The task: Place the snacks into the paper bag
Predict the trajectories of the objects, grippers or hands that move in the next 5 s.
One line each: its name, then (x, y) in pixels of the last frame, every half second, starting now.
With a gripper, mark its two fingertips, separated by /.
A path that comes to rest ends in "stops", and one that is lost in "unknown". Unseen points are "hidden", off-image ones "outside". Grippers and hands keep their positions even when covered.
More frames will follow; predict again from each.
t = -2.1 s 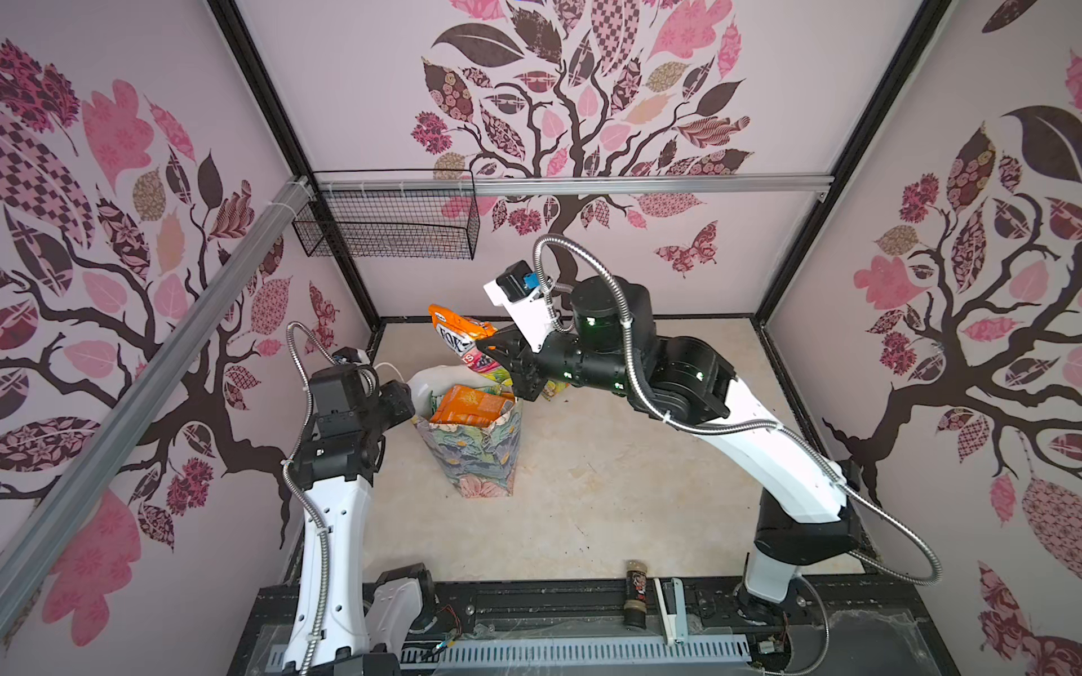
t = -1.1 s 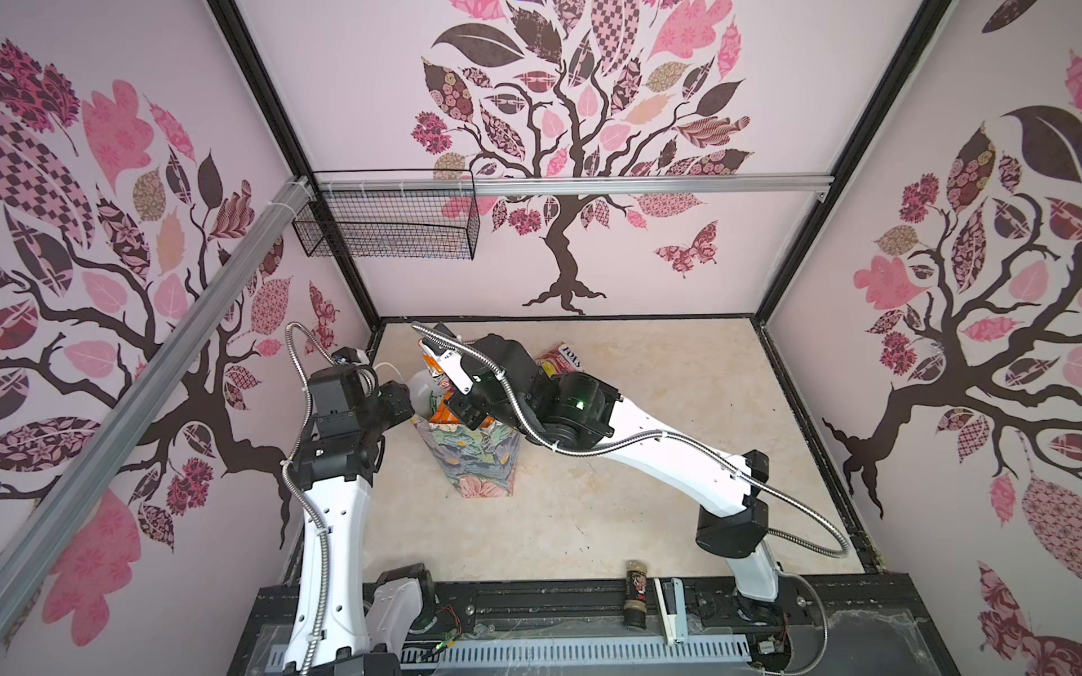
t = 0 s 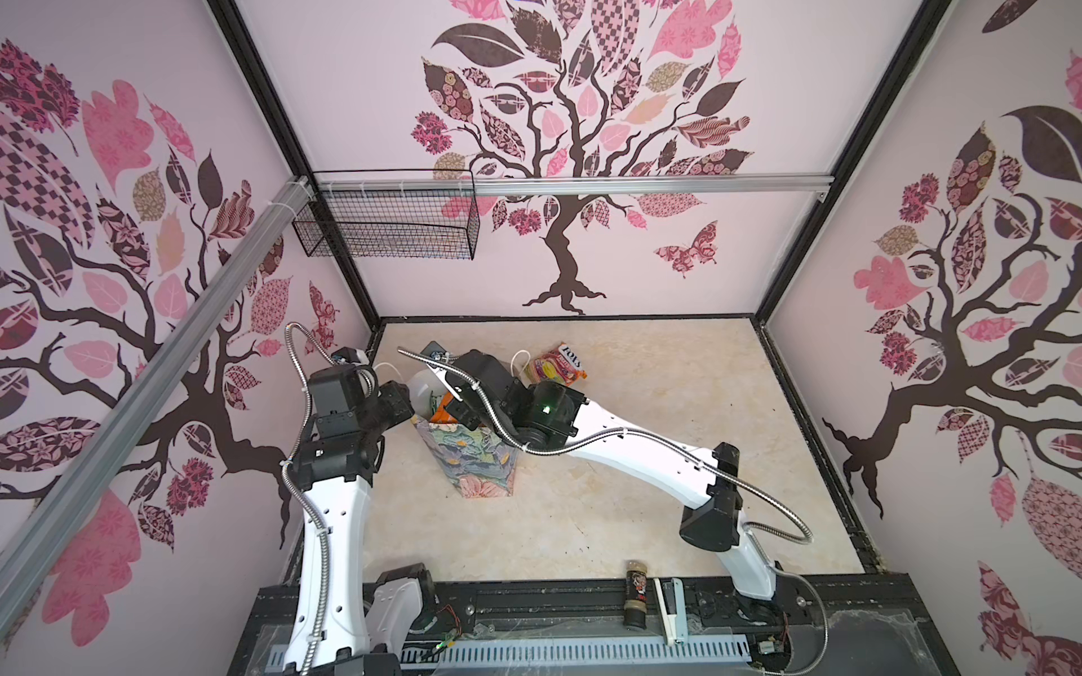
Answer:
orange snack packet: (445, 402) (445, 406) (450, 395) (457, 399) (463, 402) stops
left gripper: (412, 399)/(416, 406) (412, 399)/(416, 406) (411, 399)/(414, 406) (440, 396)/(449, 400) (463, 394)/(477, 396) (463, 397)/(477, 399) (466, 408)/(480, 410) (464, 410)/(478, 412) (424, 402)/(431, 411) stops
right gripper: (443, 406)/(446, 411) (438, 409)/(445, 419) (448, 397)/(446, 414) (545, 398)/(534, 413) (626, 405)/(607, 418) (647, 434)/(624, 446) (639, 448)/(616, 459) (632, 451)/(607, 463) (604, 432)/(589, 440) (590, 407)/(579, 415) (583, 389)/(574, 399)

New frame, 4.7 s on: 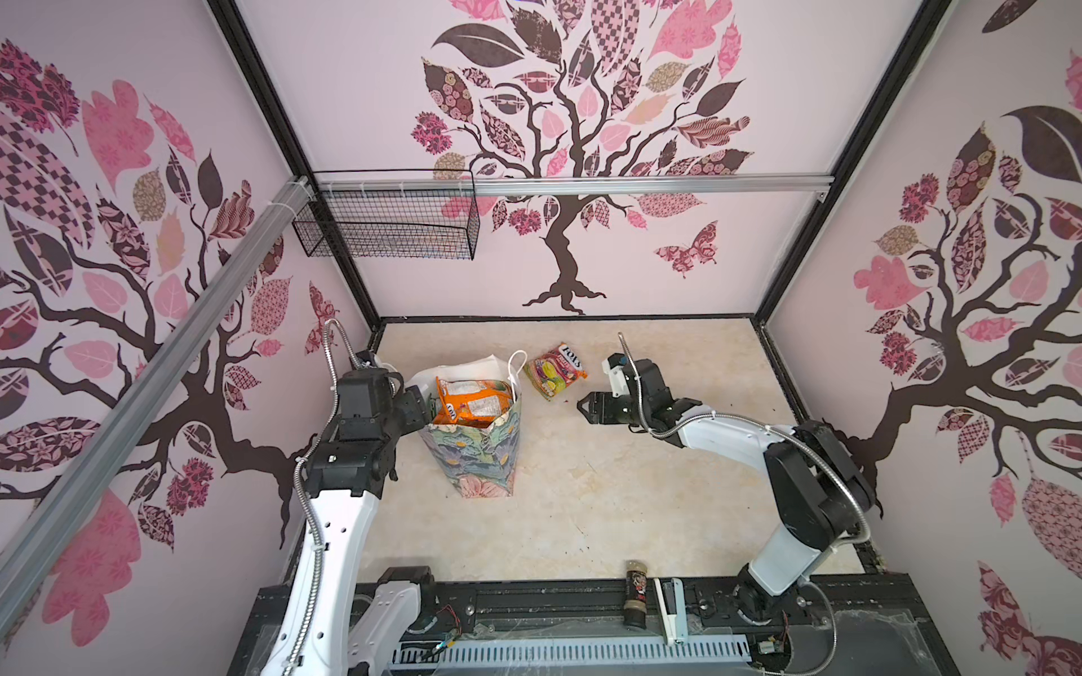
pink and yellow Fox's candy packet: (555, 370) (555, 370) (554, 370) (553, 370) (551, 370) (554, 371) (562, 380) (585, 406) (606, 400) (593, 373) (572, 355)
right gripper: (587, 397)/(576, 406) (581, 383)/(572, 394) (577, 373)/(569, 385) (575, 369)/(568, 379) (573, 365)/(566, 373) (575, 369)/(569, 376) (583, 381)/(579, 386) (605, 404)/(602, 409) (618, 395)/(616, 401) (608, 370)/(608, 376) (589, 354)/(589, 359)

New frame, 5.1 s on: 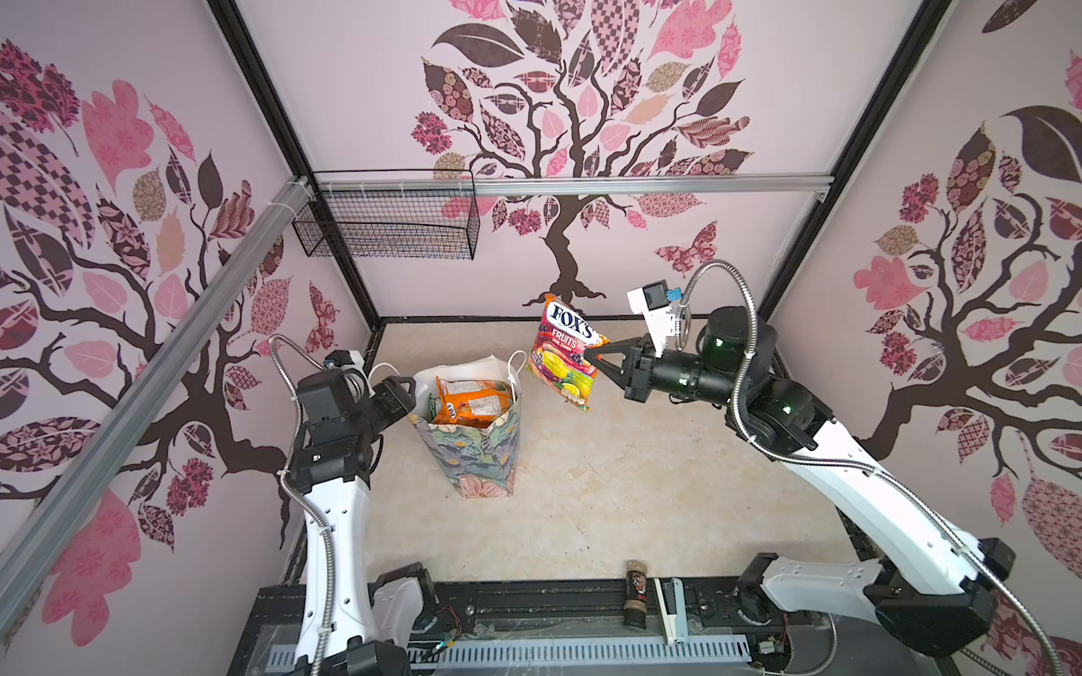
pink and yellow Fox's candy packet: (568, 352) (517, 362) (468, 377) (456, 386) (449, 396) (448, 399) (448, 399) (448, 399) (450, 400) (458, 401) (469, 403)
left gripper: (411, 389)/(416, 399) (410, 390)/(415, 400) (409, 390)/(414, 401) (409, 390)/(414, 401) (409, 390)/(414, 401) (407, 390)/(412, 401) (409, 373)/(416, 391) (417, 363)/(425, 383) (439, 372)/(445, 387) (462, 382)/(467, 394) (481, 389)/(486, 401)
right gripper: (585, 352)/(585, 357) (531, 357)/(531, 362) (480, 365)/(480, 370) (463, 373)/(463, 378) (455, 378)/(459, 384) (463, 375)/(478, 387) (503, 366)/(497, 383) (534, 367)/(518, 388) (519, 370)/(508, 384) (511, 372)/(503, 381) (512, 374)/(507, 379)

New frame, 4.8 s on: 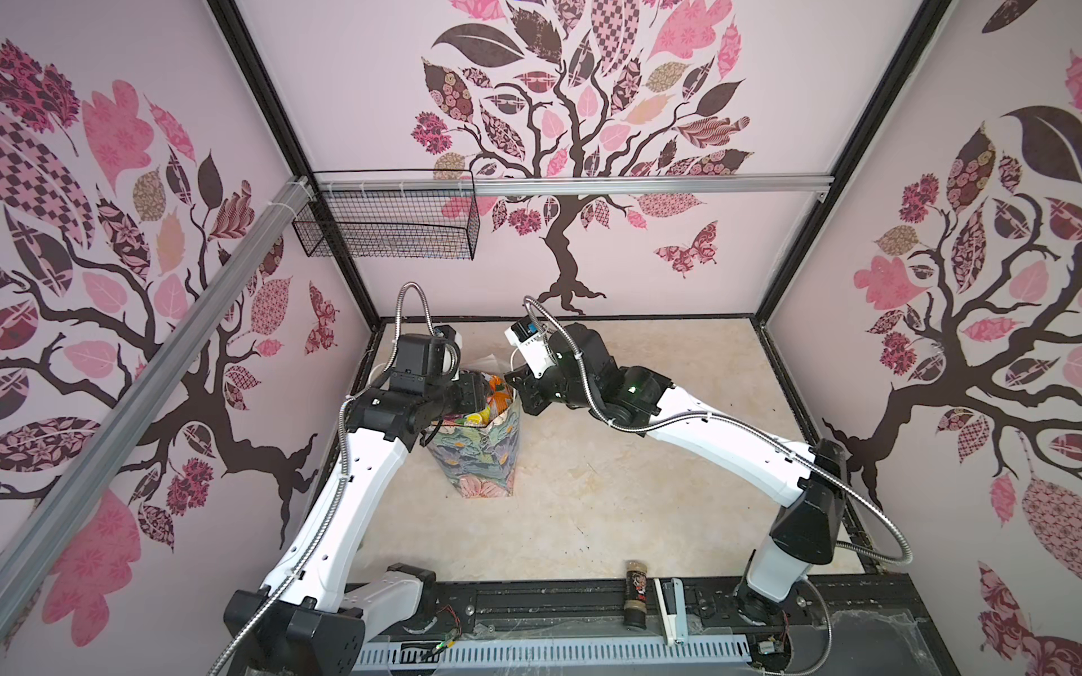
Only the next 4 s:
orange snack packet: (477, 406) (477, 406) (490, 398) (537, 394) (578, 397) stops
pink and yellow Fox's candy packet: (468, 402) (471, 404) (479, 398) (526, 391) (568, 389) stops
floral paper bag: (472, 428) (473, 428) (486, 425) (531, 420) (566, 417) stops
left gripper: (478, 389)/(484, 401) (485, 389)/(490, 401) (466, 364)/(472, 383) (453, 349)/(461, 371) (447, 345)/(461, 361) (433, 380)/(456, 386) (421, 404)/(452, 402) stops
right gripper: (511, 373)/(506, 379) (513, 375)/(510, 380) (541, 363)/(538, 368) (595, 360)/(591, 366) (637, 365)/(621, 373) (682, 395)/(664, 392) (711, 418)/(692, 409) (716, 419)/(693, 410) (719, 411)/(695, 401)

